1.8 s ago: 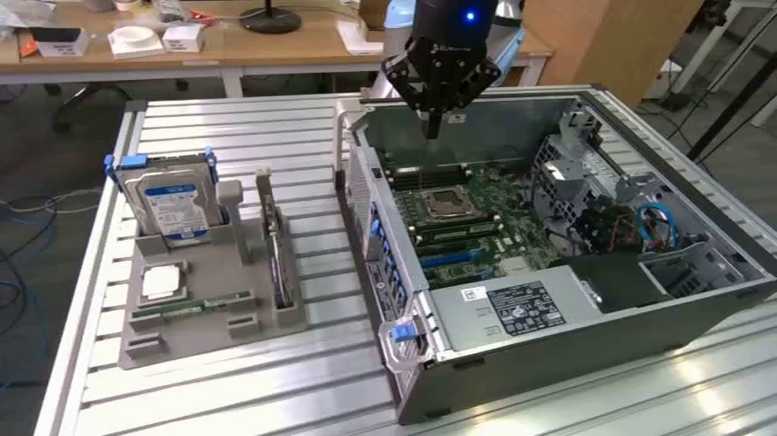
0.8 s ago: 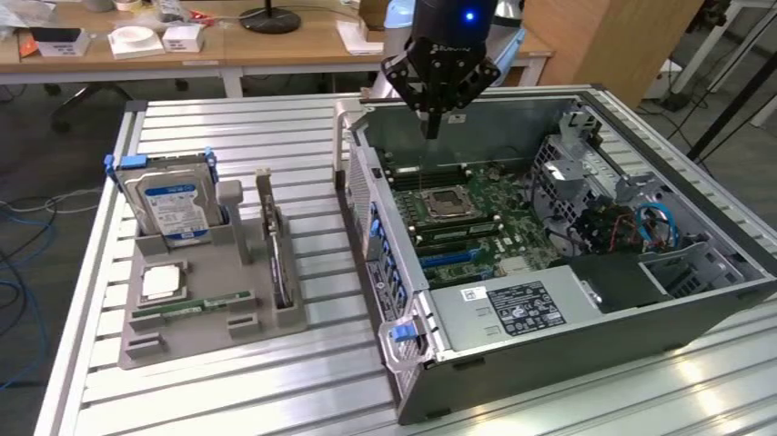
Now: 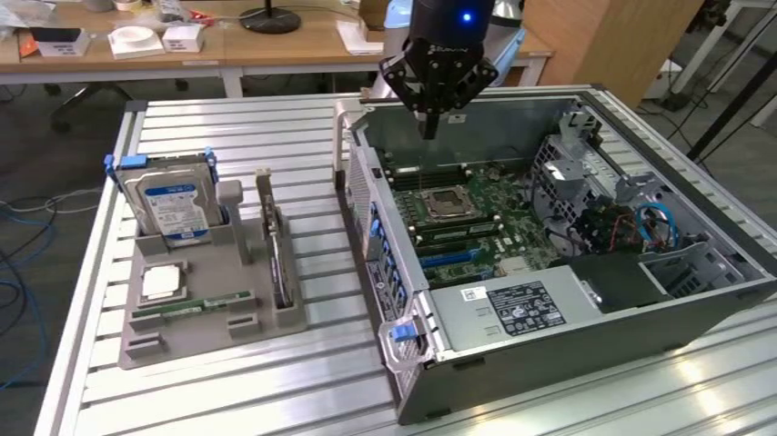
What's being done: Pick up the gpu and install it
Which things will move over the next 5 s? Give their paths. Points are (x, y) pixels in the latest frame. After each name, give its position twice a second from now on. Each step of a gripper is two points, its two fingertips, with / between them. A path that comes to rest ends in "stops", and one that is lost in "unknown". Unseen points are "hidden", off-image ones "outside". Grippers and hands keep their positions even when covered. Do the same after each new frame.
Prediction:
gripper: (426, 135)/(425, 135) (422, 136)/(422, 136) (417, 136)/(416, 137) (410, 137)/(410, 137) (404, 138)/(403, 138) (398, 139)/(397, 139) (393, 140)/(392, 140) (389, 140)/(388, 141) (385, 141)/(384, 141) (380, 142)/(379, 142) (374, 142)/(373, 143)

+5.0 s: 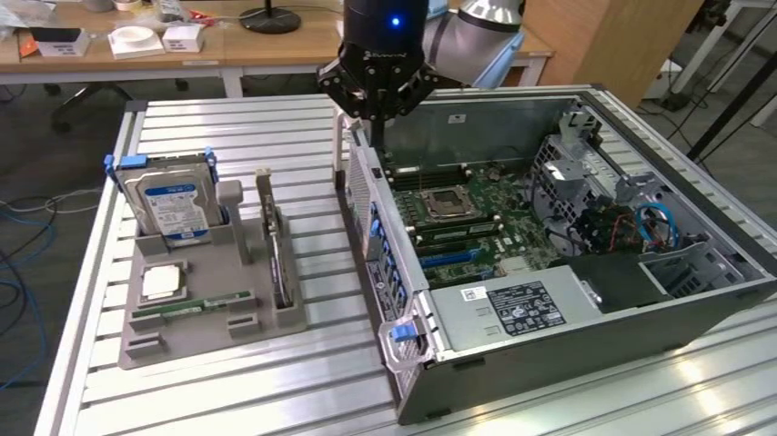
gripper: (374, 142)/(373, 143) (368, 143)/(367, 143) (362, 144)/(361, 144) (356, 145)/(355, 145) (349, 146)/(348, 146) (343, 147)/(342, 147) (338, 147)/(337, 147) (334, 148)/(334, 148) (332, 148)/(331, 148) (328, 149)/(328, 149) (323, 149)/(322, 149)

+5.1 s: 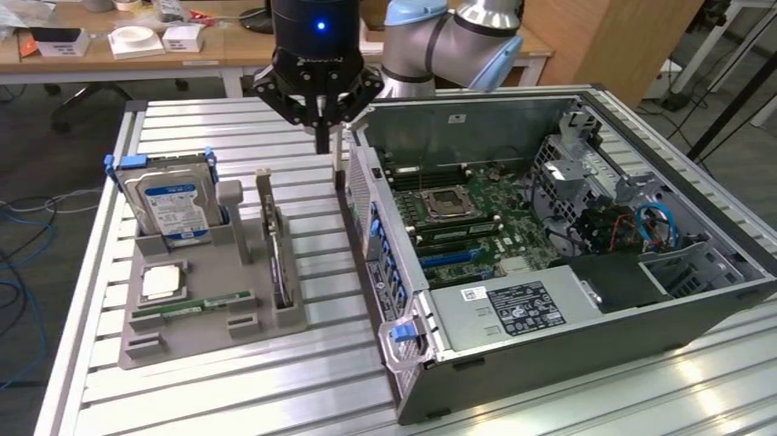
gripper: (322, 150)/(321, 150) (315, 151)/(314, 151) (309, 151)/(308, 151) (302, 152)/(302, 152) (296, 153)/(296, 153) (291, 153)/(290, 153) (284, 154)/(284, 154) (278, 155)/(278, 155) (275, 155)/(274, 155) (269, 156)/(269, 156) (261, 157)/(260, 157)

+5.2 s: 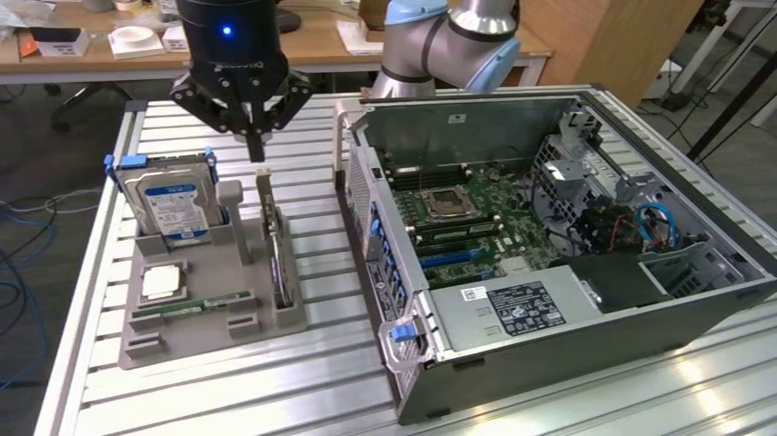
gripper: (257, 158)/(257, 158) (247, 159)/(247, 159) (247, 159)/(246, 159) (247, 159)/(246, 159) (247, 159)/(246, 159) (254, 159)/(239, 159) (262, 157)/(230, 159) stops

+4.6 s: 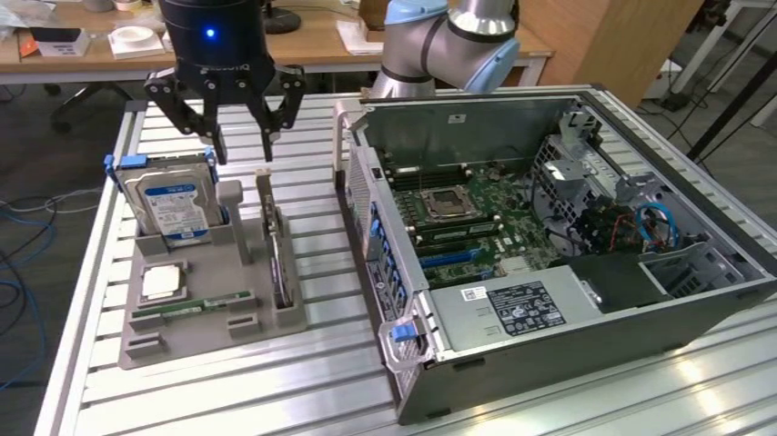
gripper: (267, 157)/(225, 160) (267, 161)/(226, 163) (268, 166)/(227, 169) (269, 175)/(229, 178) (271, 181)/(230, 184) (271, 184)/(231, 187) (273, 189)/(232, 192) (276, 196)/(236, 200) (281, 202)/(242, 206) (285, 208)/(246, 212) (288, 214)/(250, 218)

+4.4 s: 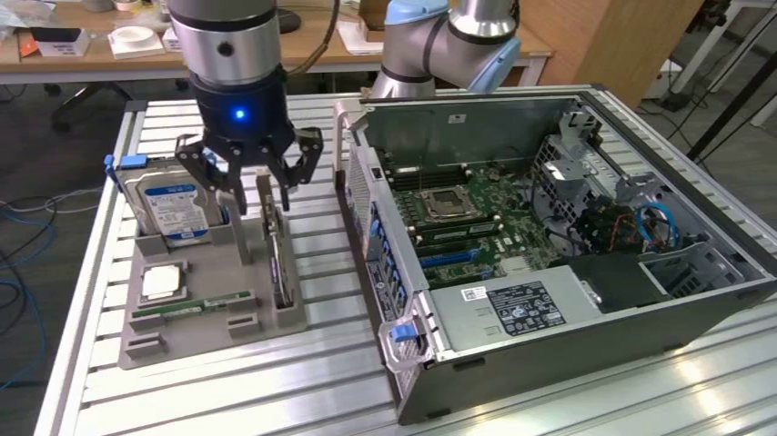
gripper: (284, 207)/(246, 211) (288, 213)/(249, 216) (289, 221)/(251, 224) (289, 226)/(252, 230) (290, 233)/(253, 236) (291, 239)/(254, 243) (292, 245)/(256, 248) (293, 250)/(256, 253) (293, 254)/(258, 258) stops

